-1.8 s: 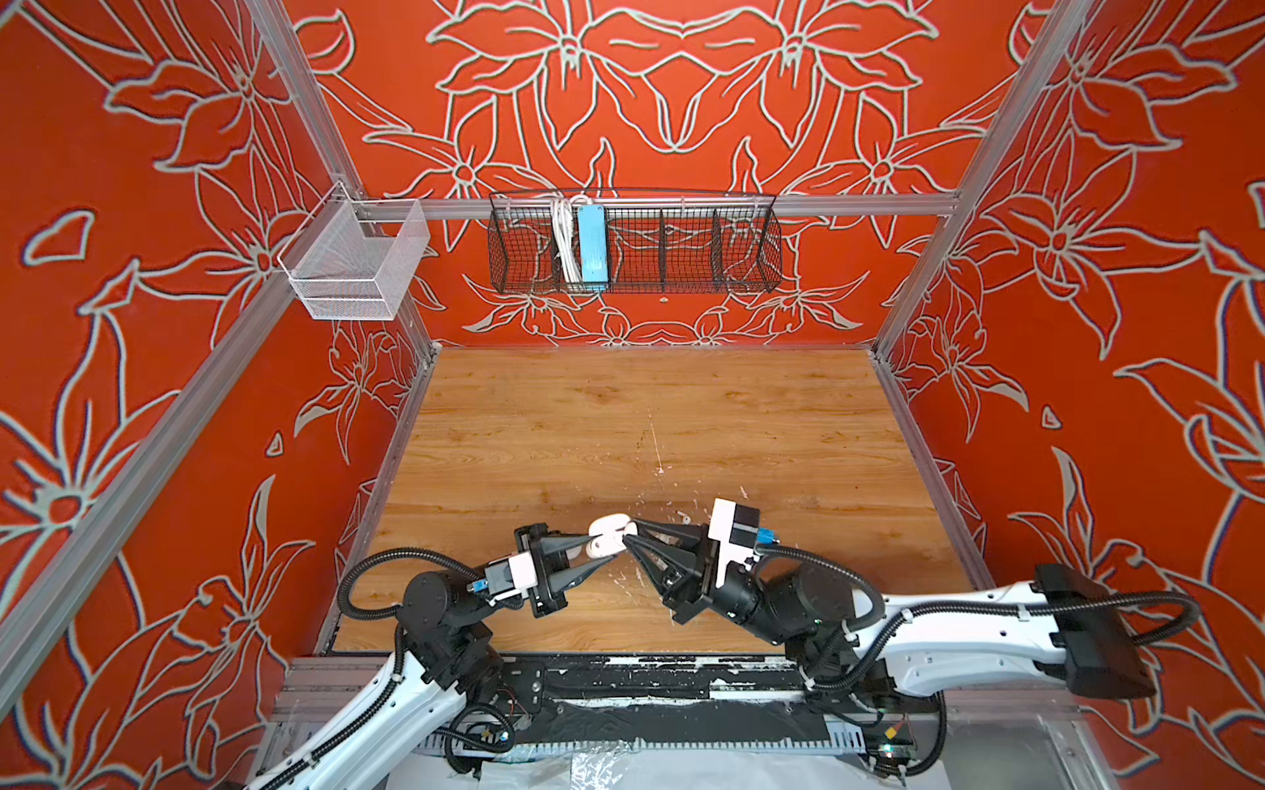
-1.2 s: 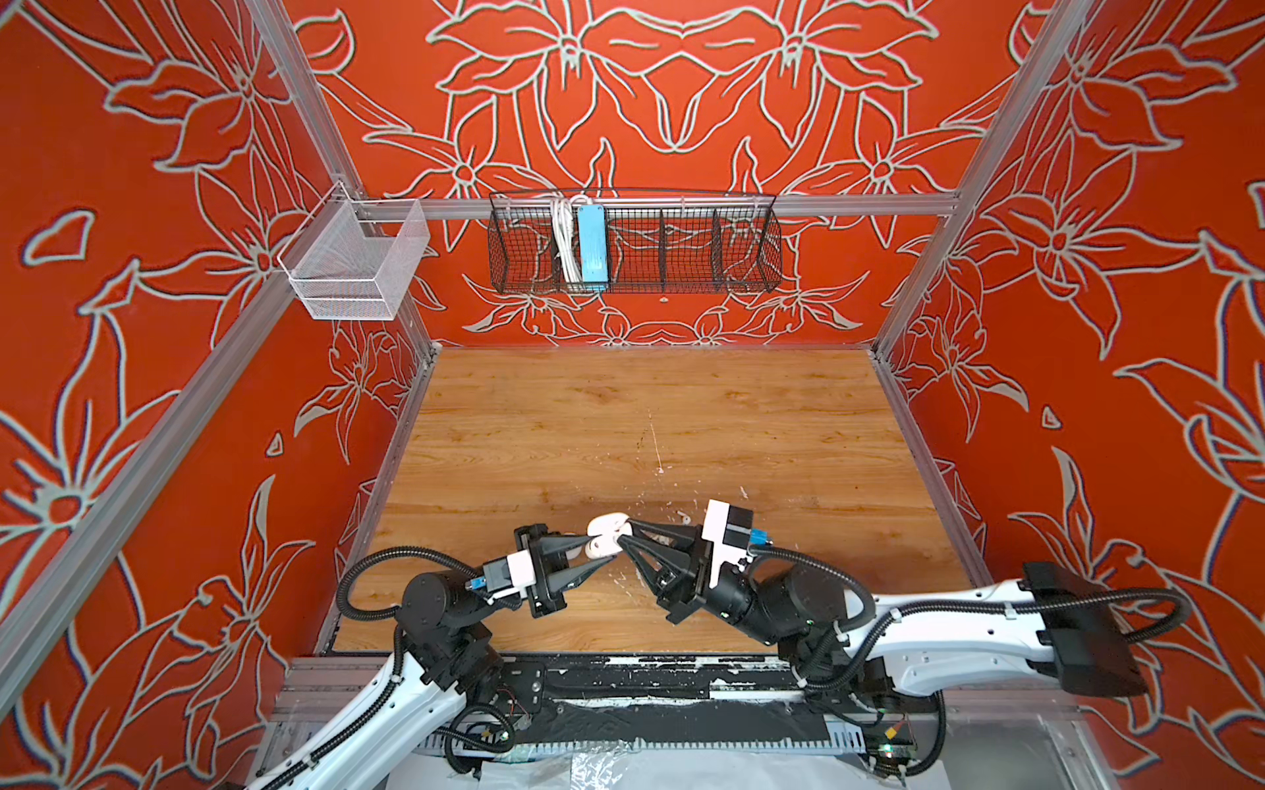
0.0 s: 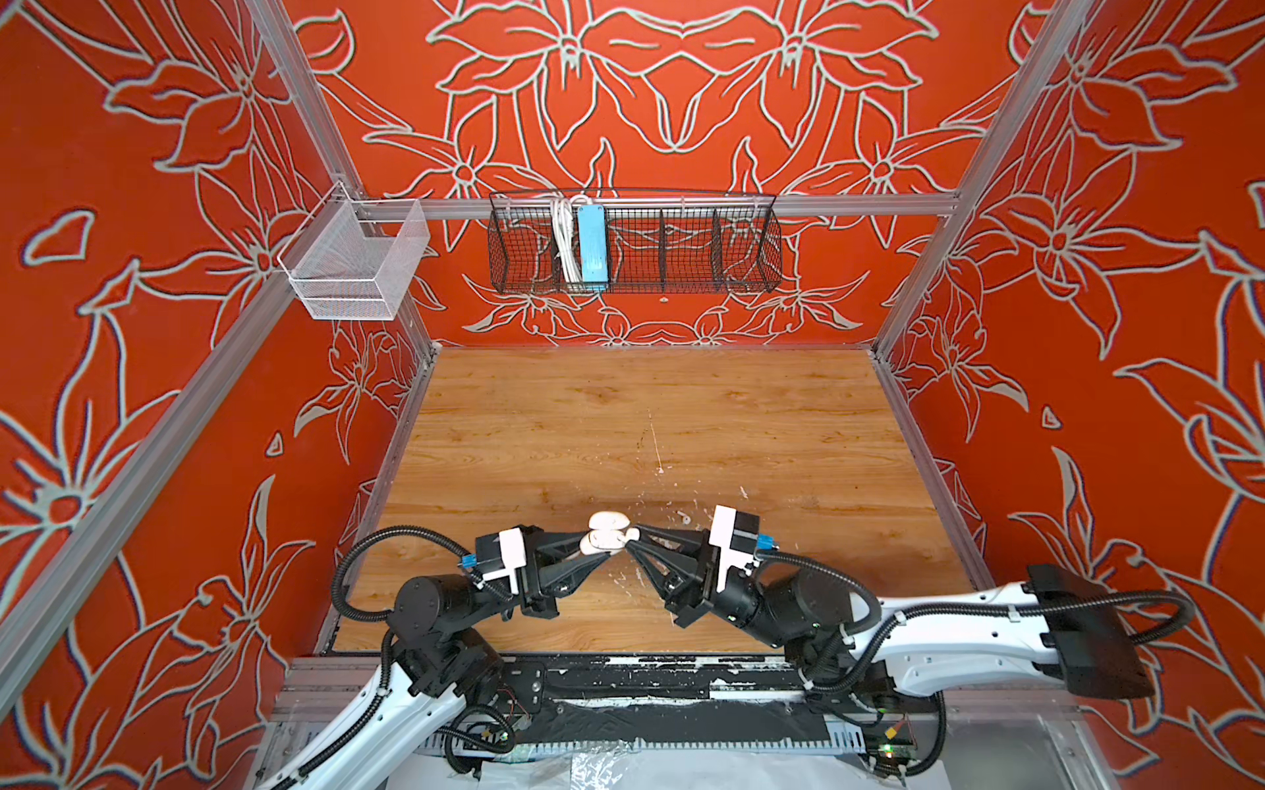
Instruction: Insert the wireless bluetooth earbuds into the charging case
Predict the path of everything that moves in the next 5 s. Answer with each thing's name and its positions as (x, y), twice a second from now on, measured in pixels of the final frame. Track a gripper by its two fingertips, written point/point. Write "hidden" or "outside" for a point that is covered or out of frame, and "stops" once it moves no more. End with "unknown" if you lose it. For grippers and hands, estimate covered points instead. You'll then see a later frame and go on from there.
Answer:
white charging case: (605, 531) (591, 531) (597, 547) (619, 563) (619, 563) (619, 563) (620, 568) (620, 577) (619, 587) stops
white earbud: (630, 533) (617, 541) (643, 541) (648, 561) (655, 564) (652, 571) (646, 575) (644, 577) (644, 579) stops
left gripper: (595, 531)/(607, 553) (581, 533)/(595, 555) (588, 547)/(601, 568) (611, 561)/(617, 581) (611, 561)/(618, 581) (611, 561)/(619, 582) (612, 565)/(619, 587) (613, 573)/(617, 596) (613, 581)/(615, 605) stops
right gripper: (632, 525)/(627, 543) (619, 533)/(611, 549) (650, 533)/(642, 549) (654, 553)/(646, 569) (661, 556)/(653, 574) (659, 563)/(653, 581) (653, 567)/(647, 584) (648, 569)/(642, 587) (648, 571)/(642, 589) stops

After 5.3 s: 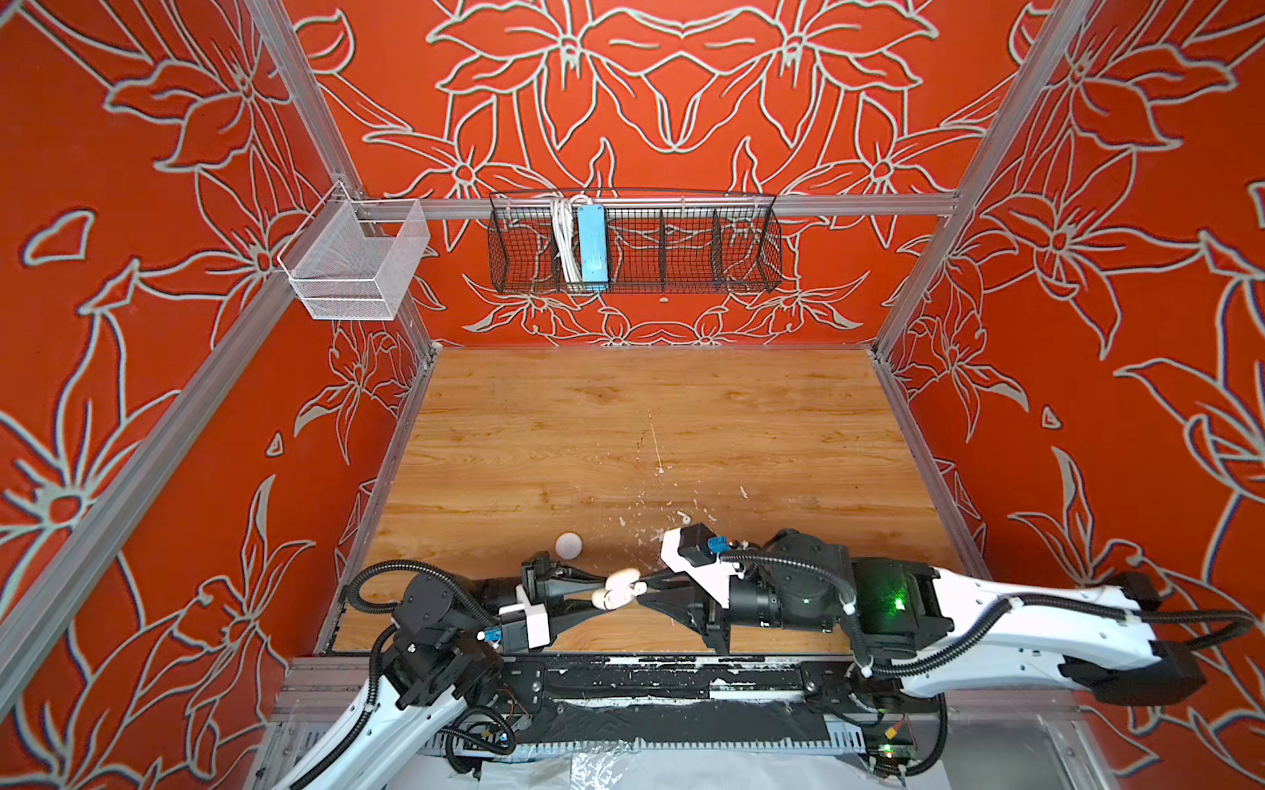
white charging case: (617, 589) (617, 587) (615, 587) (615, 587) (617, 563) (613, 547) (610, 537) (607, 534) (605, 532) (607, 530) (619, 534)
white earbud: (638, 587) (637, 585) (630, 585) (624, 588) (626, 561) (623, 543) (616, 538) (615, 537) (612, 536) (611, 534) (628, 538)
left gripper: (611, 583)/(613, 606) (609, 581)/(611, 606) (607, 581)/(611, 606) (605, 582)/(611, 606) (607, 561)/(616, 581) (601, 547)/(613, 567) (598, 539)/(611, 557) (595, 536)/(609, 553) (595, 532)/(609, 551) (595, 531)/(609, 551) (609, 535)/(619, 554)
right gripper: (642, 579)/(636, 596) (641, 577)/(635, 595) (636, 575)/(630, 593) (641, 565)/(629, 591) (644, 556)/(629, 589) (650, 539)/(635, 567) (634, 523)/(621, 544) (634, 510)/(619, 528) (627, 511)/(612, 527) (630, 510)/(611, 527) (689, 540)/(681, 574)

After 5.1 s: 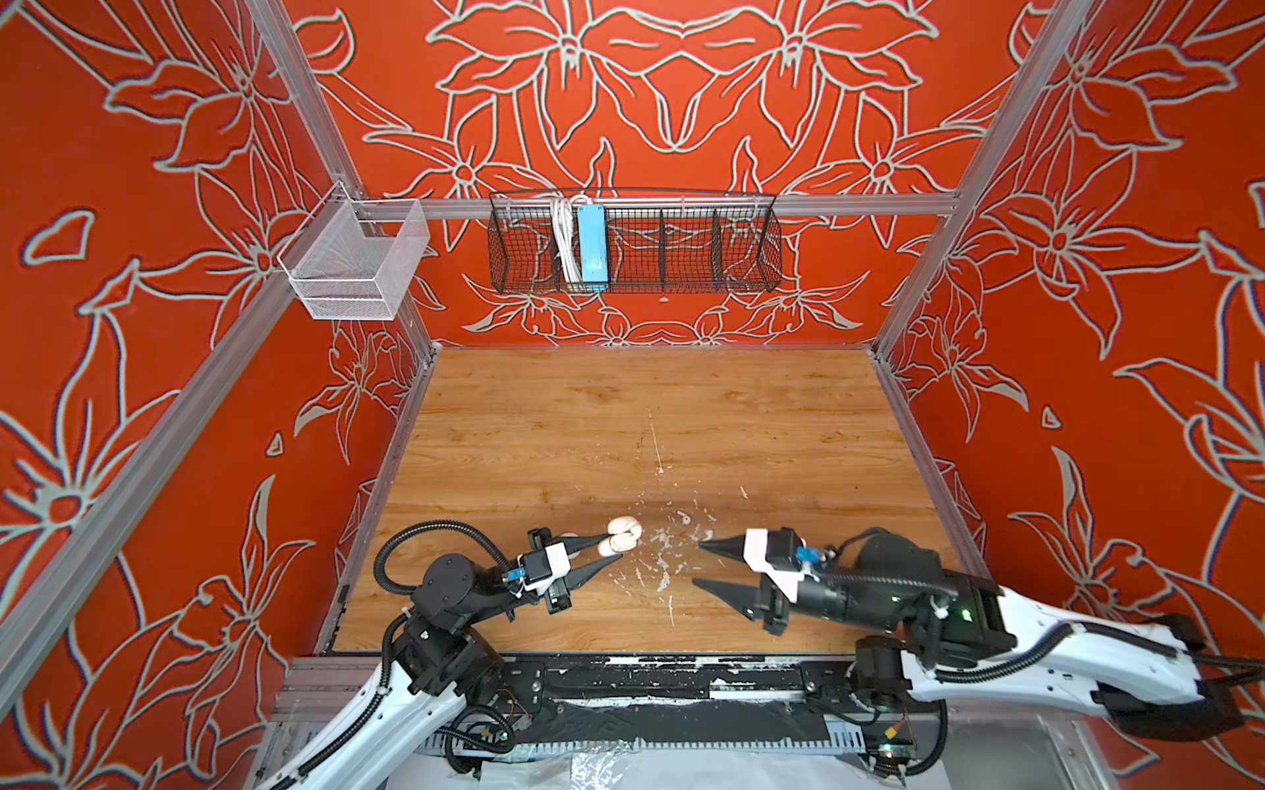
white charging case: (621, 535) (635, 571) (636, 570) (636, 568) (636, 567) (636, 567) (635, 567) (633, 567) (629, 567) (629, 561) (630, 555)
white earbud: (630, 539) (644, 573) (646, 572) (646, 570) (646, 569) (646, 569) (646, 569) (645, 565) (643, 565) (644, 560) (646, 555)
left gripper: (611, 535)/(621, 555) (627, 569)/(630, 589) (629, 566)/(632, 588) (629, 564)/(632, 586) (629, 563)/(632, 585) (629, 564)/(632, 586) (629, 565)/(632, 587) (627, 565)/(631, 587) (625, 565)/(629, 587) (623, 557)/(629, 579) (621, 550)/(629, 571)
right gripper: (698, 545)/(692, 581) (660, 585)/(654, 612) (663, 575)/(659, 608) (667, 565)/(664, 597) (663, 561)/(661, 589) (658, 560)/(656, 583) (653, 559)/(651, 577) (649, 559)/(647, 573) (645, 557)/(643, 573) (648, 559)/(644, 582) (652, 561)/(646, 592)

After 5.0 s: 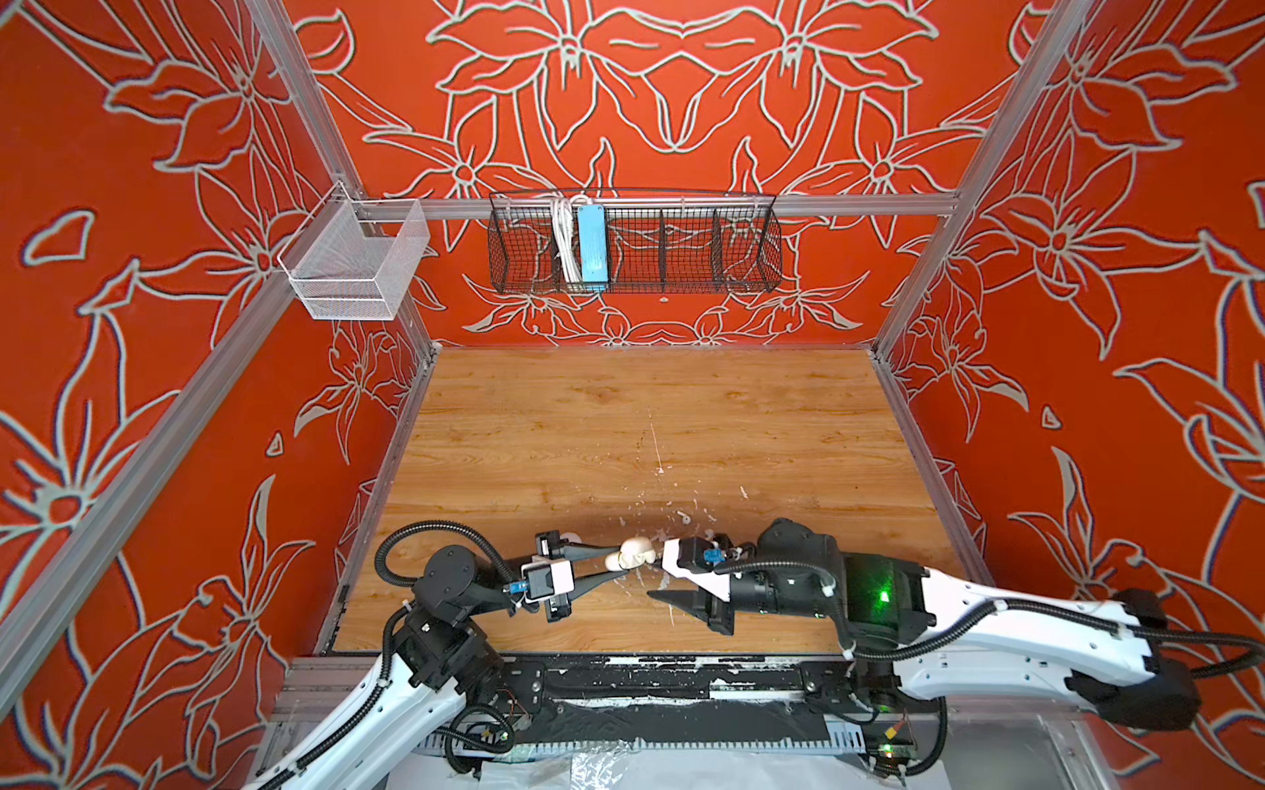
right gripper: (652, 561)/(646, 592) (658, 555)/(654, 587) (663, 550)/(661, 581) (666, 547)/(662, 573) (660, 550)/(657, 569) (658, 551)/(656, 569) (654, 549)/(654, 567) (656, 547)/(656, 567) stops

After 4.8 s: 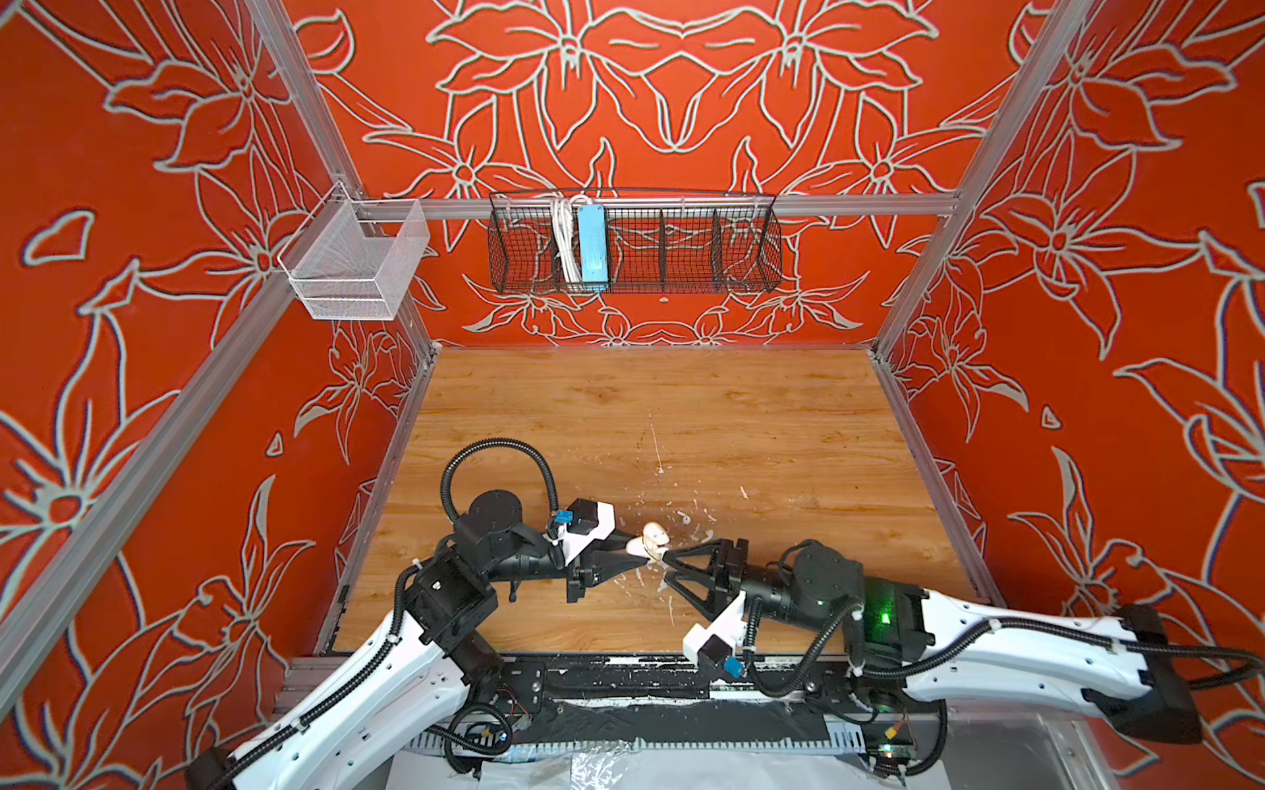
white charging case: (648, 541) (647, 544) (645, 549) (646, 551) (644, 555) (639, 551) (635, 548) (635, 547) (629, 545) (629, 541) (622, 525)
white earbud: (656, 551) (658, 557) (658, 561) (657, 563) (654, 563) (649, 557) (645, 554) (644, 553) (640, 549) (638, 543) (633, 528)
left gripper: (642, 537)/(646, 559) (641, 542)/(645, 564) (639, 546)/(643, 570) (640, 547)/(644, 571) (638, 550)/(642, 573) (632, 546)/(637, 569) (627, 544)/(633, 566) (625, 543)/(632, 567) (621, 541)/(629, 563) (619, 537)/(627, 557) (612, 522)/(622, 542)
right gripper: (664, 553)/(664, 577) (662, 551)/(666, 567) (661, 553)/(667, 567) (658, 555)/(665, 571) (656, 552)/(660, 569) (653, 547)/(656, 564) (650, 545)/(653, 561) (644, 543)/(648, 561) (636, 535)/(644, 557) (648, 515)/(650, 549) (655, 519)/(653, 541)

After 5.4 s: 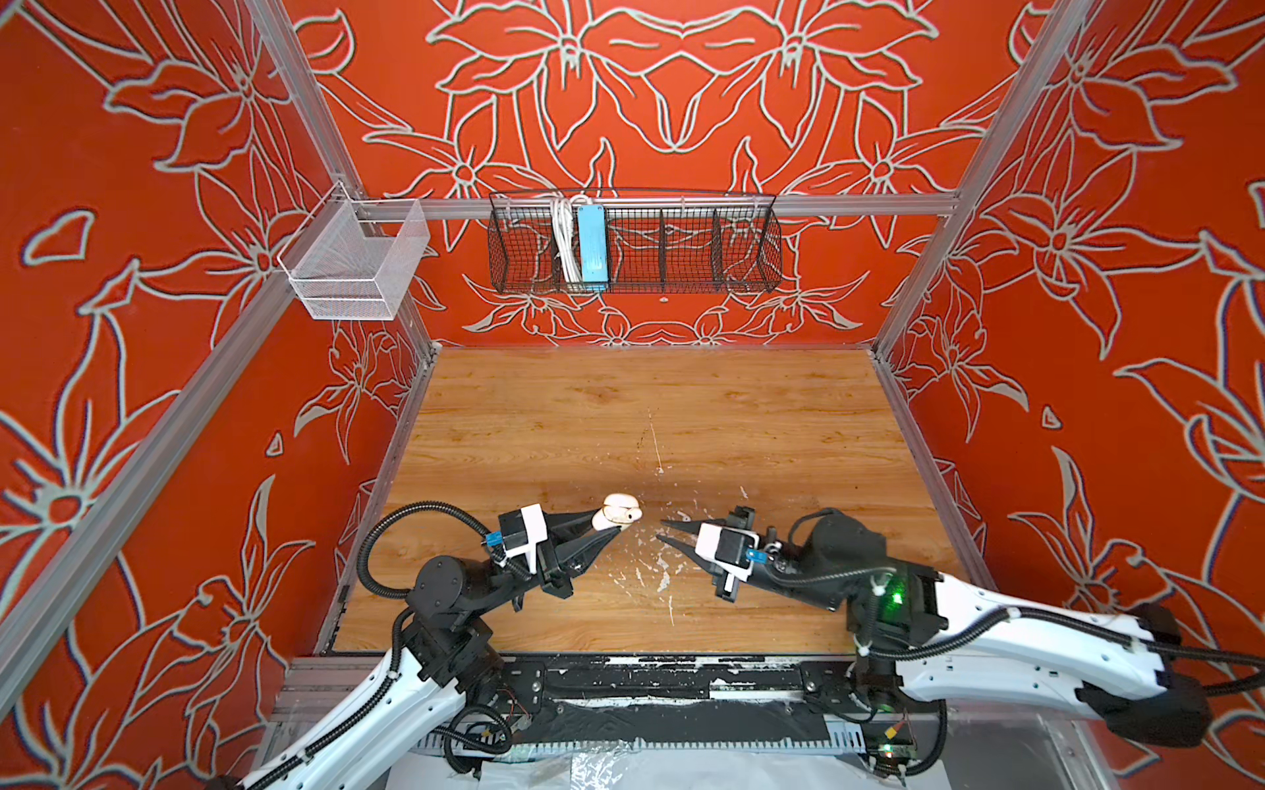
white charging case: (617, 512) (618, 515) (617, 514) (617, 513) (611, 512) (596, 515) stops
white earbud: (629, 515) (630, 519) (629, 519) (627, 520) (621, 519) (606, 521) stops
left gripper: (607, 510)/(619, 529) (608, 513)/(620, 532) (607, 513)/(621, 533) (607, 513)/(621, 533) (602, 512)/(616, 531) (588, 515)/(602, 533) stops
right gripper: (660, 521)/(654, 535) (654, 512)/(649, 529) (642, 513)/(637, 527) (645, 510)/(640, 528) (667, 486)/(655, 507) (670, 464)/(660, 478) (642, 467)/(646, 473) (630, 465)/(634, 470) (627, 466)/(631, 472) (633, 464)/(637, 470) (652, 458)/(656, 466)

